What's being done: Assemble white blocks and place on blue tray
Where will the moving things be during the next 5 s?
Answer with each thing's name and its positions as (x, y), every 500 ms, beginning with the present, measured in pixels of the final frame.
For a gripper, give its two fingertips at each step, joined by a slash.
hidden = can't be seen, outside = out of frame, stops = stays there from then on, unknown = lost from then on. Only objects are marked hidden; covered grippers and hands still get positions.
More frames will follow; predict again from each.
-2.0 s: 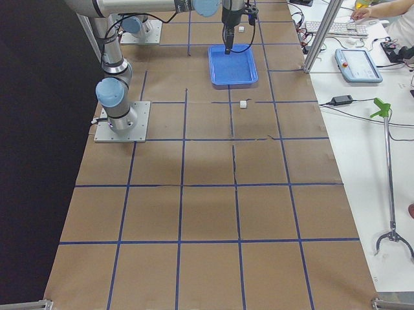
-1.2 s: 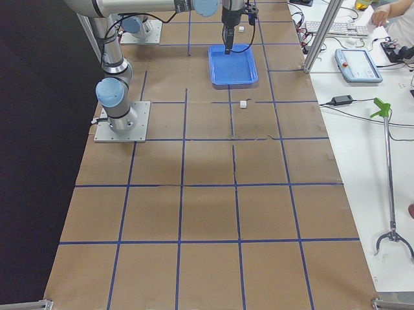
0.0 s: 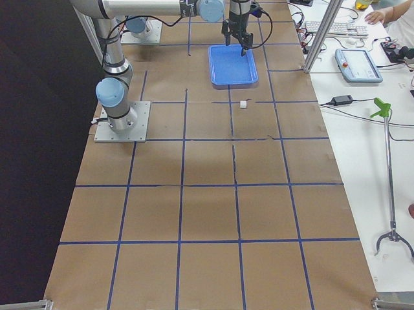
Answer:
white block: hidden hidden hidden hidden (241, 31) (240, 39) (239, 47) (233, 56) (231, 60) stops
robot's left gripper: outside/(230, 2) (240, 10)/(241, 18) (241, 23)/(241, 31) (241, 27)/(241, 33) (242, 28)/(241, 31) (245, 32)/(242, 35) (241, 46)/(237, 48) (235, 57)/(230, 58) (234, 62)/(228, 63) (235, 64)/(227, 65) (239, 54)/(224, 56)
robot's right gripper: (228, 46)/(242, 55) (233, 56)/(252, 60) (242, 70)/(261, 72) (247, 83)/(264, 83) (245, 96)/(261, 95) (238, 103)/(253, 103) (234, 104)/(250, 104) (236, 103)/(248, 103) (240, 103)/(246, 103) (245, 101)/(251, 101) (248, 91)/(255, 91)

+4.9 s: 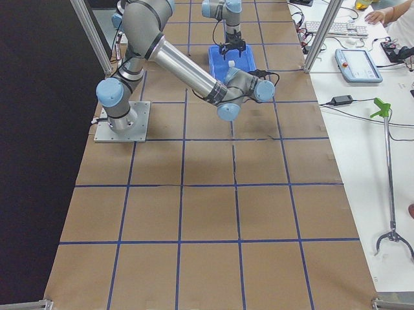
robot's left gripper: (239, 57)/(225, 60) (236, 35)/(221, 38) (226, 9)/(212, 12) outside/(212, 2) outside outside stops
robot's right gripper: (248, 93)/(254, 93) (246, 84)/(252, 83) (242, 70)/(248, 70) (235, 62)/(241, 62) (231, 66)/(237, 65) stops

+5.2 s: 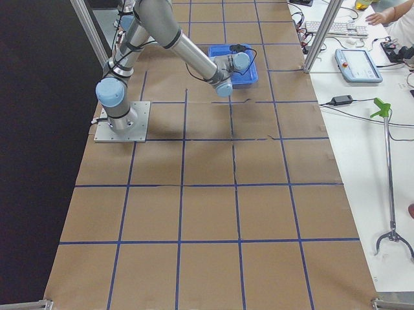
robot's right gripper: (230, 66)/(235, 66) (229, 66)/(235, 67) (229, 67)/(235, 67) (228, 66)/(236, 67) (227, 65)/(240, 66) (231, 63)/(245, 65) (234, 62)/(249, 65) (235, 58)/(250, 65) (233, 54)/(242, 65) (228, 50)/(232, 62) (221, 41)/(222, 54)

